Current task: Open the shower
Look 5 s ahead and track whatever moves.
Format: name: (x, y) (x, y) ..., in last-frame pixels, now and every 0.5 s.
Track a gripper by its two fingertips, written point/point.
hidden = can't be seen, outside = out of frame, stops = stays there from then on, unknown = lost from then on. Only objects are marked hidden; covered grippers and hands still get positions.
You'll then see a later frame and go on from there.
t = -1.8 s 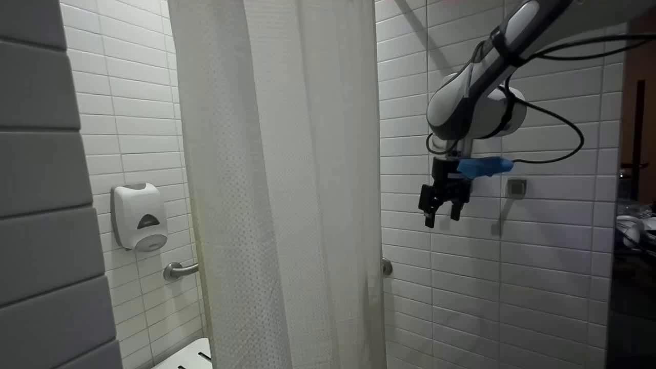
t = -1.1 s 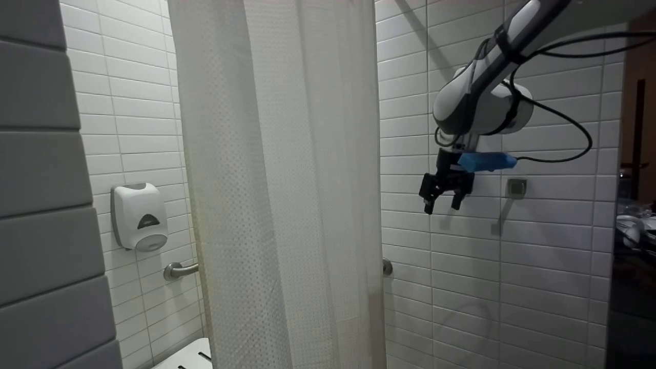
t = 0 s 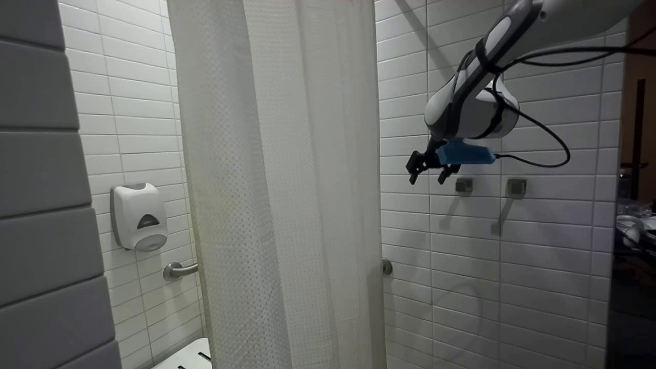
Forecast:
gripper: (439, 183)/(413, 183) (439, 182)/(413, 183) (437, 180)/(411, 180) (421, 164)/(396, 164) (405, 158)/(380, 158) (399, 154)/(376, 155) (384, 158)/(374, 158) (378, 156)/(378, 156) (385, 154)/(374, 155) (382, 154)/(360, 155) (369, 154)/(351, 154)

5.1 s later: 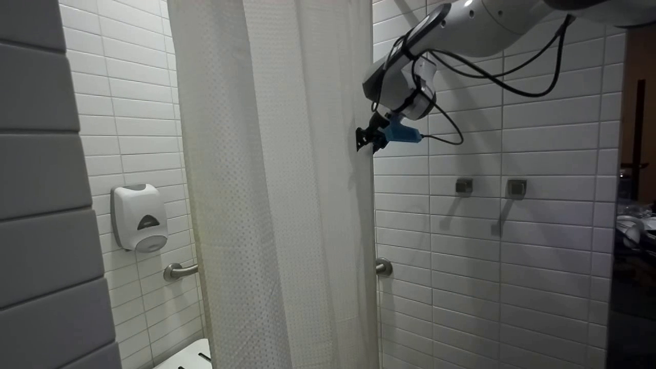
white shower curtain: (281, 182) (282, 182) (285, 182) (281, 182) (277, 182) (270, 183) (261, 184) (249, 185) (234, 187) (219, 189) (209, 189)
gripper: (369, 155)/(352, 154) (369, 157)/(364, 157) (372, 153)/(372, 153) (362, 157)/(362, 157) (351, 157)/(351, 157) (336, 151)/(336, 151) (304, 143)/(303, 144) (275, 155)/(275, 155) (264, 159)/(264, 159) (253, 160)/(253, 161) (246, 162)/(246, 163)

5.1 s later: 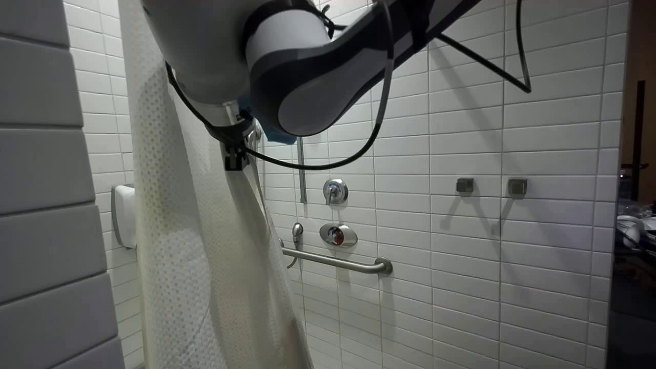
white shower curtain: (206, 189) (197, 189) (205, 187) (213, 187) (220, 187) (226, 187) stops
gripper: (245, 162)/(245, 163) (239, 163)/(239, 164) (242, 166)/(243, 183) (279, 122)/(277, 160) (341, 77)/(331, 113) (380, 74)/(360, 100) (388, 104)/(363, 115) (369, 116)/(345, 119) (355, 115)/(331, 115) (349, 119)/(326, 116) (335, 131)/(311, 123)

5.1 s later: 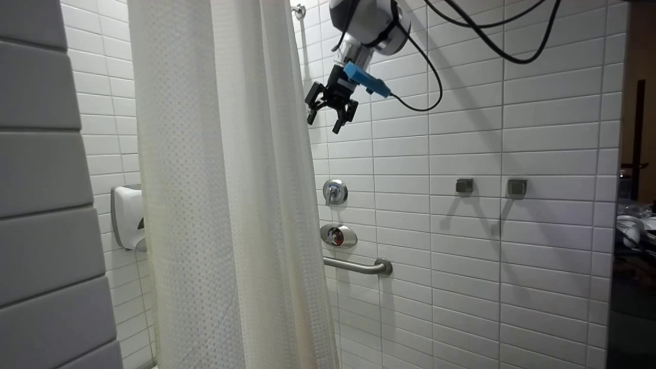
gripper: (334, 133)/(310, 125) (335, 143)/(310, 133) (336, 144)/(309, 127) (329, 141)/(303, 119) (321, 159)/(292, 148) (318, 163)/(288, 158) (319, 157)/(290, 152) (311, 145)/(282, 132) (298, 146)/(271, 130) (292, 154)/(266, 136) (288, 171)/(263, 161)

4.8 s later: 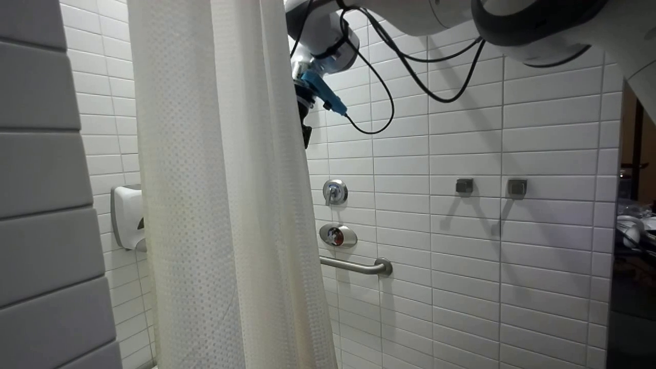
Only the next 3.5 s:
white shower curtain: (226, 187) (212, 189) (202, 191) (205, 191) (220, 189) (228, 187) stops
gripper: (289, 161)/(264, 146) (283, 183)/(258, 179) (282, 187)/(258, 186) (285, 170)/(262, 177) (314, 142)/(291, 151) (346, 115)/(321, 123) (355, 79)/(329, 85) (347, 51)/(320, 56)

